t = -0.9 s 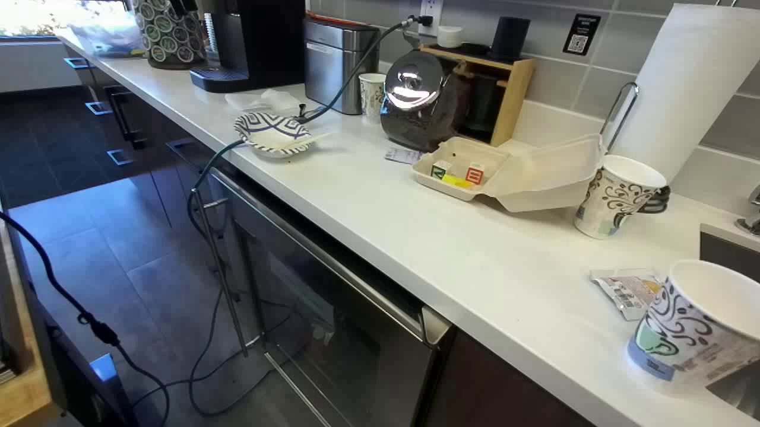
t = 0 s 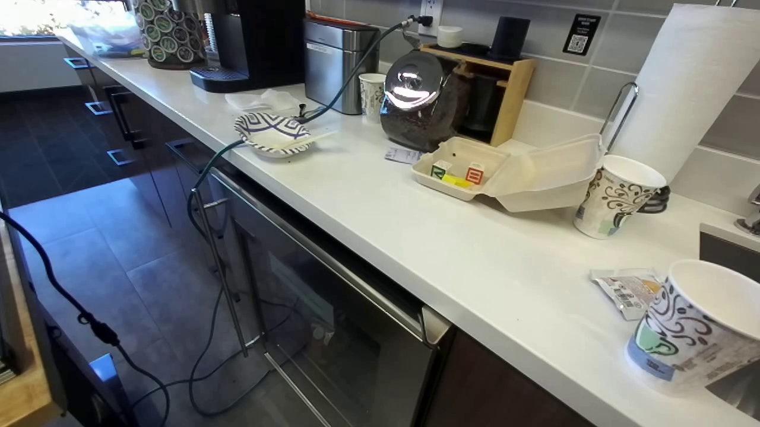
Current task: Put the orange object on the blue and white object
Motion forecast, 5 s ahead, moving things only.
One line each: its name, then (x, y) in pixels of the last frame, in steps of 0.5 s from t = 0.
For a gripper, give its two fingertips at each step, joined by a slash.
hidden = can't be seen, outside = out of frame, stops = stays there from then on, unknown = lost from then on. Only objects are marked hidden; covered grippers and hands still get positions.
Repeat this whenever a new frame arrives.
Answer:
orange snack packet: (336, 21) (336, 21) (336, 21) (336, 21) (336, 21) (336, 21) (335, 20) (331, 16) (325, 14) (300, 21) (276, 29)
black robot gripper: outside outside outside outside outside (306, 16)/(310, 3) (308, 14)/(313, 7) (305, 8)/(309, 3) (301, 3)/(305, 1) (288, 7)/(292, 5) (274, 12)/(280, 9)

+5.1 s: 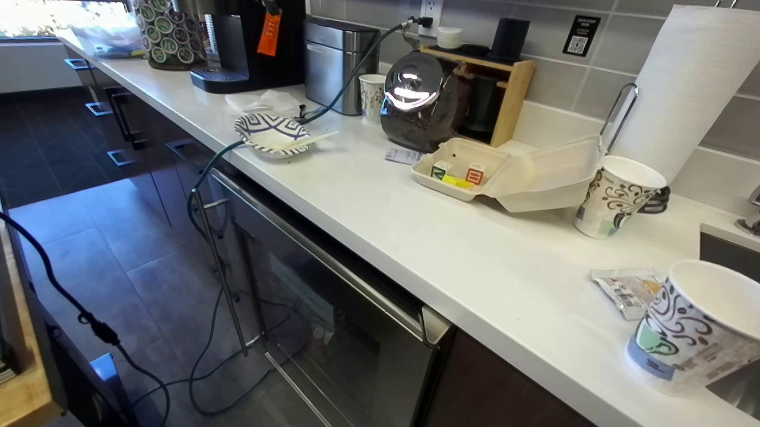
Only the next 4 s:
orange snack packet: (270, 31) (265, 49) (261, 67) (257, 85) (259, 92) (261, 98) (263, 107) (265, 122) (268, 129)
black robot gripper: (271, 13)/(277, 11) (263, 23)/(269, 20) (255, 32)/(260, 29) (247, 42)/(253, 39) (250, 54)/(256, 51) (254, 66)/(260, 63) (257, 79)/(263, 76) (261, 96)/(266, 88) (262, 100)/(264, 74)

